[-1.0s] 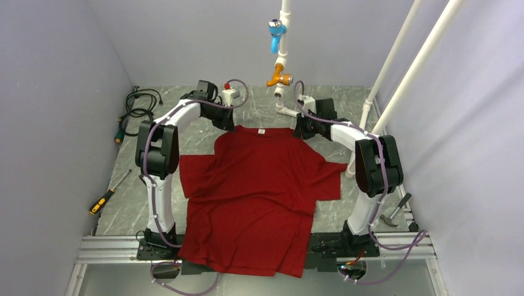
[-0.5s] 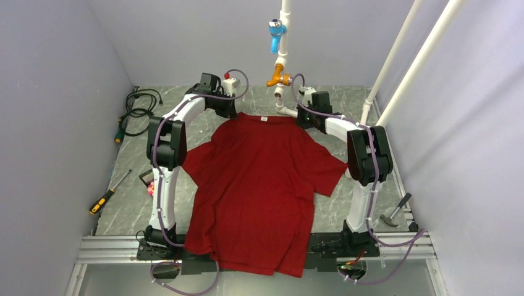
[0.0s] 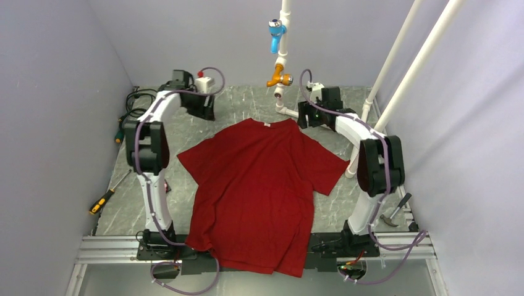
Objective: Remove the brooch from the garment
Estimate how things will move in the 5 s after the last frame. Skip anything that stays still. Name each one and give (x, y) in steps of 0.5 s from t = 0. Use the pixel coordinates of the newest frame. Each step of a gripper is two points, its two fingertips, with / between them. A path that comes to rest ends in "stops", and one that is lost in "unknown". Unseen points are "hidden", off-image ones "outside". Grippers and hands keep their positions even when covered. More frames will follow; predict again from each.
robot's left gripper: (204, 115)/(215, 119) (178, 144)/(188, 149) (182, 150)/(187, 154) (164, 139)/(167, 141) (163, 124)/(169, 129) (183, 109)/(192, 114) (210, 126)/(214, 127) (204, 130)/(208, 132) (200, 123)/(206, 125) (192, 106)/(208, 114) (184, 123)/(201, 134)
robot's right gripper: (298, 123)/(311, 119) (309, 159)/(318, 153) (318, 172)/(326, 166) (323, 167)/(330, 161) (323, 159)/(332, 152) (303, 136)/(310, 133) (298, 140)/(303, 138) (300, 138)/(305, 136) (300, 133)/(306, 130) (295, 133)/(311, 126) (300, 153)/(318, 141)

